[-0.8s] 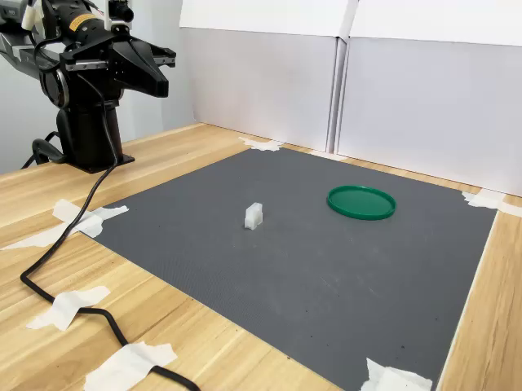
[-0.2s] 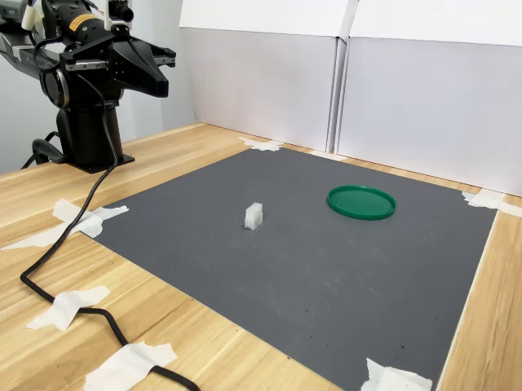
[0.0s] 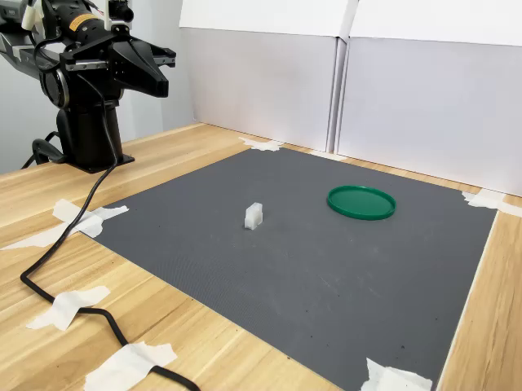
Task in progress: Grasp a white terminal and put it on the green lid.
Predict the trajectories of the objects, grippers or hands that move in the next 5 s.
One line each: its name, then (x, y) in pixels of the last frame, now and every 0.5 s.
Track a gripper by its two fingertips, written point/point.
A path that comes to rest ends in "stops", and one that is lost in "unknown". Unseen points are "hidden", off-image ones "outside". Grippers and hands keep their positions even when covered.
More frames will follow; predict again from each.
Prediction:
black robot gripper: (162, 90)/(166, 89) (162, 90)/(166, 89) (162, 86)/(167, 85) (161, 83)/(167, 82) (161, 80)/(167, 78) (192, 113)/(215, 98) (214, 143)/(242, 122) (232, 172)/(256, 148) (249, 200)/(270, 174) (248, 211)/(268, 184) (241, 218)/(263, 191)

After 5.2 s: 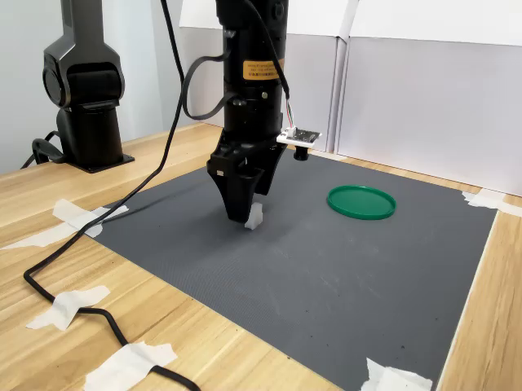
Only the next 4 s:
white terminal block: (254, 216) (254, 216) (254, 216) hidden hidden hidden (359, 195) stops
black robot gripper: (238, 221)/(260, 193) (238, 233)/(260, 204) (244, 231)/(259, 211) (302, 202)/(310, 187) (346, 200)/(348, 187) (356, 208)/(357, 188) (339, 151)/(338, 134) (215, 59)/(220, 57) (162, 82)/(166, 81)

